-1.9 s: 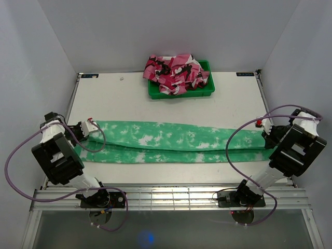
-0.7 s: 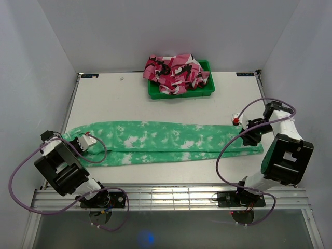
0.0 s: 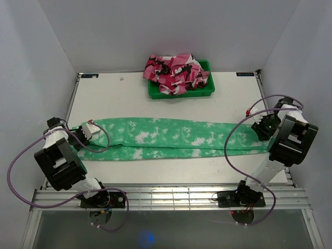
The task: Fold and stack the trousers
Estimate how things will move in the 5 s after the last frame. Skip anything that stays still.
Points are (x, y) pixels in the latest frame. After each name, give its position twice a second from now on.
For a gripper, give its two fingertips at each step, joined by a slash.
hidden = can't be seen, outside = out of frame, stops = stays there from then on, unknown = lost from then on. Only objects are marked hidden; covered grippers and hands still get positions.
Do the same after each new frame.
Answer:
green tie-dye trousers: (166, 140) (171, 138) (174, 138) (174, 138) (170, 134) (177, 137) (177, 138) (177, 140) (177, 141) (176, 143) (169, 139)
robot's left gripper: (89, 143)/(89, 143) (95, 133)/(95, 133) (96, 128)/(96, 128) (95, 126)/(95, 126) (88, 106)/(88, 106) (93, 148)/(93, 148) (92, 149)/(92, 149) (91, 156)/(91, 156) (91, 157)/(91, 157) (91, 156)/(91, 156) (79, 147)/(79, 147)
robot's right gripper: (259, 139)/(262, 134) (184, 134)/(184, 123) (166, 148)/(167, 136) (170, 135)/(170, 135) (172, 111)/(172, 111) (177, 145)/(177, 145) (175, 149)/(175, 148) (174, 150)/(174, 150) (173, 145)/(173, 145) (173, 160)/(173, 160) (165, 153)/(165, 153)

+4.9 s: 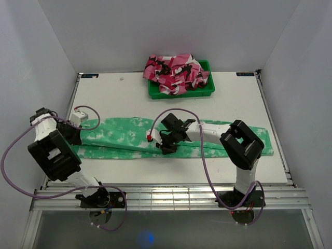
robot's left gripper: (80, 144)/(80, 144) (81, 156)/(81, 156) (82, 157)/(82, 157) (79, 154)/(82, 156) (76, 129)/(83, 138) (129, 156)/(129, 156) (126, 157)/(126, 157) (122, 156)/(122, 156) stops
robot's right gripper: (165, 153)/(165, 153) (165, 152)/(165, 152) (165, 145)/(165, 145) (165, 154)/(165, 154) (166, 154)/(166, 154) (170, 159)/(170, 149) (220, 129)/(228, 123) (252, 132)/(260, 131) (260, 136)/(268, 135) (258, 134)/(266, 134) (255, 138)/(261, 138)

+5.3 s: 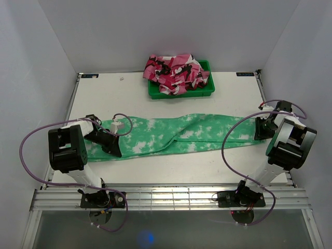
robot's left gripper: (120, 156)/(120, 156) (120, 155)/(120, 155) (120, 155)/(120, 155) (120, 155)/(120, 155) (120, 155)/(120, 155) (118, 154)/(118, 155) (110, 128)/(114, 132) (102, 128)/(108, 130) (108, 143)/(112, 147) (117, 108)/(124, 114) (125, 123)/(127, 125)
robot's right gripper: (255, 139)/(259, 139) (258, 140)/(258, 140) (267, 140)/(267, 140) (270, 137)/(270, 137) (271, 142)/(271, 142) (264, 145)/(275, 144) (223, 127)/(231, 121) (216, 139)/(223, 133) (224, 134)/(231, 128) (187, 116)/(191, 109) (177, 113)/(182, 107)

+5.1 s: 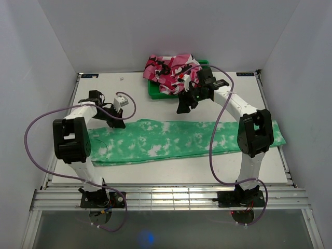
green tie-dye trousers: (174, 140) (177, 147) stops
robot's left gripper: (126, 127)/(126, 127) (128, 145)/(128, 145) (129, 145)/(129, 145) (128, 135)/(129, 142) (121, 108)/(128, 115) (137, 126)/(141, 130) (141, 137)/(146, 141) (140, 140)/(143, 142) (140, 138)/(145, 141) (142, 139)/(145, 140) (140, 134)/(140, 134)
robot's right gripper: (176, 113)/(181, 107) (169, 115)/(172, 111) (151, 135)/(155, 129) (156, 135)/(156, 135) (158, 140)/(158, 140) (160, 151)/(160, 151) (159, 151)/(159, 151) (159, 151)/(159, 151) (159, 151)/(159, 151) (159, 151)/(159, 151) (158, 153)/(159, 137)

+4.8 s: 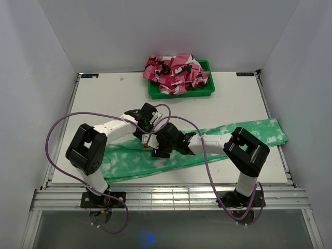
green tie-dye trousers: (178, 150) (177, 148) (175, 147) (175, 147) (175, 146) (174, 139) stops
robot's left gripper: (142, 139)/(142, 139) (139, 123)/(139, 123) (123, 98)/(136, 104) (108, 120)/(116, 123) (109, 145)/(111, 145) (98, 122)/(107, 122) (84, 136)/(93, 133) (83, 144)/(93, 140) (83, 146)/(91, 143) (83, 148)/(91, 145) (86, 147)/(86, 147)
robot's right gripper: (158, 153)/(159, 140) (155, 154)/(156, 138) (153, 150)/(155, 134) (156, 132)/(159, 126) (164, 129)/(166, 126) (167, 125)/(174, 116) (167, 131)/(171, 126) (167, 129)/(170, 125) (168, 128)/(170, 126) stops

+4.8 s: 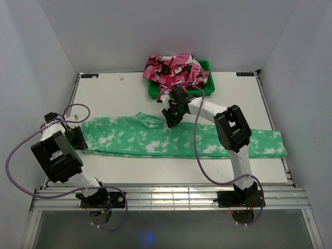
green tie-dye trousers: (174, 139) (174, 139) (171, 140) (171, 140) (171, 139) (167, 135) (165, 133) (164, 133) (162, 134) (156, 133) (149, 133)
robot's left gripper: (84, 148)/(87, 147) (83, 145)/(83, 145) (79, 155)/(84, 152) (72, 124)/(85, 125) (100, 130)/(107, 128) (92, 118)/(104, 116) (91, 130)/(104, 128) (85, 137)/(98, 134) stops
robot's right gripper: (169, 127)/(170, 126) (169, 127)/(170, 126) (165, 127)/(167, 126) (169, 124)/(174, 117) (192, 137)/(200, 131) (195, 130)/(205, 124) (235, 117)/(249, 116) (263, 137)/(277, 139) (258, 146)/(264, 147) (258, 136)/(259, 136) (210, 119)/(211, 119)

